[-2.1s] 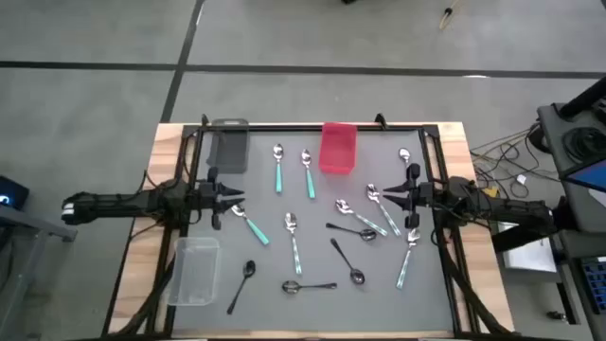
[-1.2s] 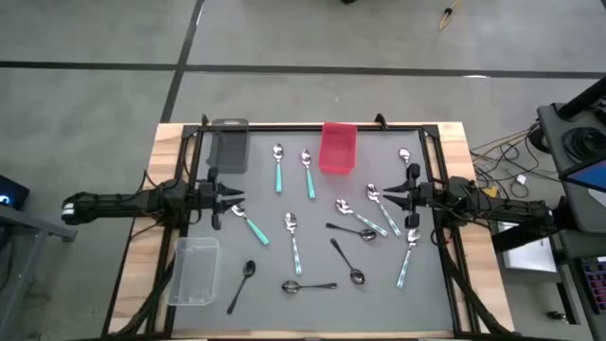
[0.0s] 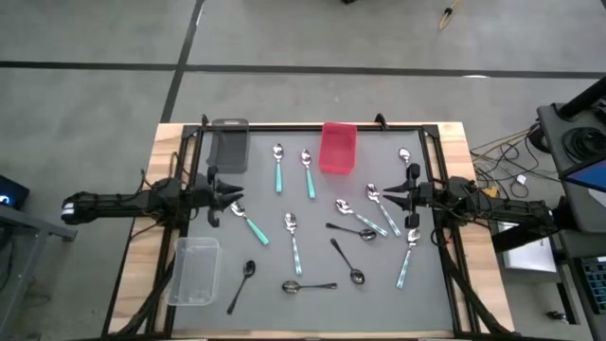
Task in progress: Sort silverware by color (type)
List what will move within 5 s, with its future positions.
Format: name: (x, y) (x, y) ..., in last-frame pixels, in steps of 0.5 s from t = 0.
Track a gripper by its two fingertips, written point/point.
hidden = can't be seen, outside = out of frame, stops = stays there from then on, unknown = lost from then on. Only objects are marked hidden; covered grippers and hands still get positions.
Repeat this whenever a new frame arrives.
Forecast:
robot's left gripper: (243, 189)/(243, 193) (234, 182)/(233, 186) (232, 160)/(233, 164) (237, 157)/(238, 161) (241, 160)/(243, 165) (237, 150)/(240, 155) stops
robot's right gripper: (380, 198)/(380, 195) (385, 186)/(385, 183) (378, 172)/(379, 170) (361, 172)/(363, 170) (357, 192)/(359, 190) (362, 212)/(364, 210) (355, 225)/(357, 223) (345, 223)/(347, 220) (321, 221)/(323, 219) (310, 218)/(312, 216) (356, 219)/(359, 217)

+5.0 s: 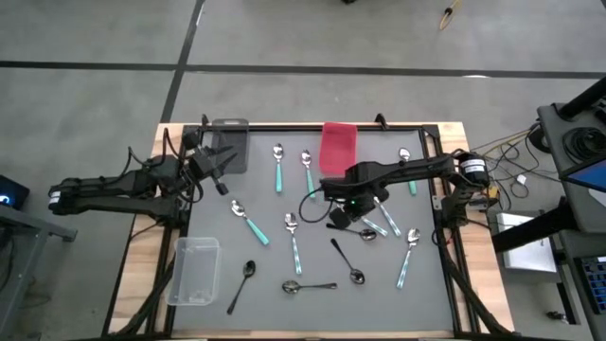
spoon with blue-white patterned handle: (360, 216) (360, 216) (360, 216) (360, 216) (360, 216) (358, 216) (347, 209) (339, 183) (337, 158) (335, 145) (337, 143)
robot's right gripper: (356, 219)/(359, 217) (350, 200)/(358, 188) (355, 216)/(361, 204) (355, 219)/(360, 207) (358, 221)/(362, 213) (356, 219)/(356, 218) (341, 212)/(341, 211) (333, 178)/(334, 177) (334, 157)/(335, 157) (332, 144)/(333, 144) (336, 144)/(337, 144)

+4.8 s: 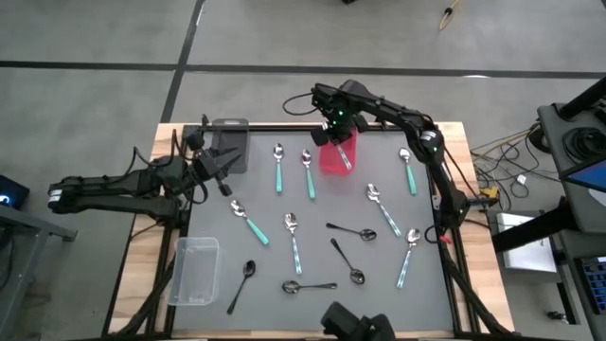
robot's left gripper: (239, 149)/(241, 153) (239, 149)/(241, 153) (239, 149)/(241, 153) (239, 149)/(241, 153) (239, 149)/(241, 153) (239, 149)/(241, 153) (239, 149)/(241, 153) (239, 149)/(241, 153) (239, 149)/(242, 153) (244, 168)/(247, 171) (251, 197)/(254, 199)
robot's right gripper: (335, 145)/(336, 145) (338, 143)/(339, 143) (336, 144)/(338, 143) (336, 145)/(338, 145) (337, 149)/(338, 148) (337, 151)/(338, 151) (335, 150)/(336, 149) (332, 148)/(338, 146) (333, 135)/(338, 132) (314, 148)/(318, 143) (317, 170)/(319, 163)

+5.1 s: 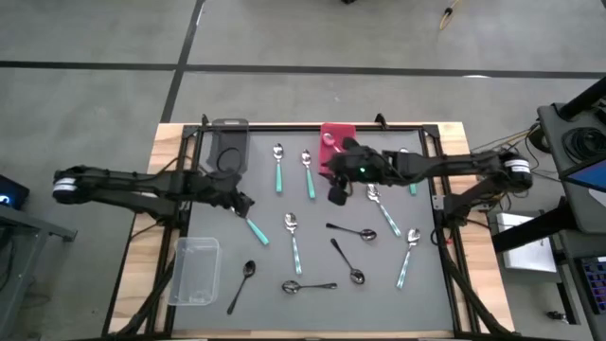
robot's left gripper: (251, 202)/(253, 204) (244, 220)/(248, 220) (247, 220)/(251, 220) (241, 216)/(250, 217) (241, 217)/(251, 218) (244, 218)/(253, 218) (246, 213)/(253, 216) (238, 218)/(246, 220) (238, 218)/(247, 220) (243, 219)/(245, 219) (250, 217)/(250, 218)
robot's right gripper: (319, 173)/(321, 166) (331, 170)/(333, 164) (336, 174)/(338, 167) stops

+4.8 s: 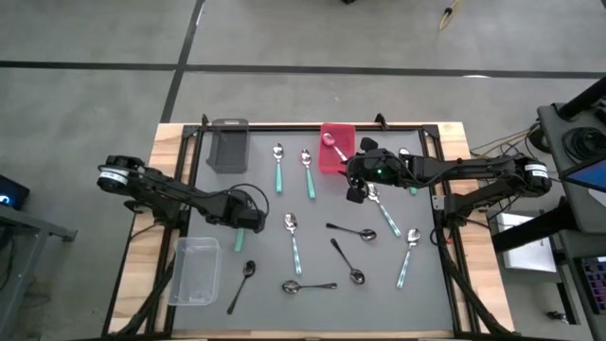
spoon with teal handle: (241, 225) (238, 215) (205, 253) (198, 260) (190, 268) (188, 271) (190, 271) (193, 272) (195, 272) stops
robot's left gripper: (245, 219)/(245, 219) (243, 210)/(244, 211) (207, 251)/(208, 251) (184, 278)/(185, 278) (188, 268)/(189, 268) (191, 264)/(192, 265) (192, 267)/(192, 268) (192, 267)/(193, 267) (195, 267)/(196, 268) (193, 266)/(197, 268) (215, 268)/(217, 271)

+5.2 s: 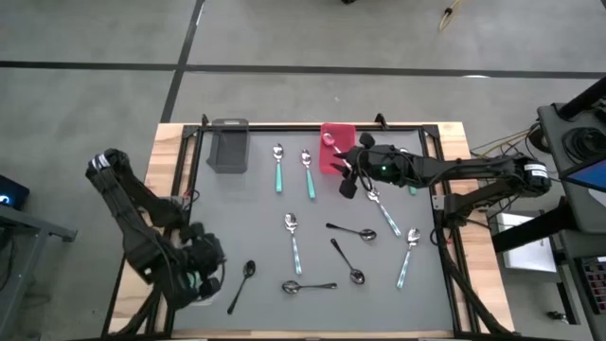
robot's left gripper: (226, 255)/(227, 257) (239, 231)/(239, 231) (254, 216)/(254, 216) (257, 195)/(257, 195) (250, 188)/(250, 188) (249, 213)/(249, 213) (243, 211)/(243, 211) (242, 209)/(242, 209) stops
robot's right gripper: (329, 164)/(332, 157) (322, 170)/(325, 165) (307, 183)/(310, 177) (301, 184)/(303, 178) (303, 197)/(306, 192) (304, 198)/(308, 192) (305, 198)/(309, 193) (305, 198)/(309, 193) (305, 195)/(309, 189) stops

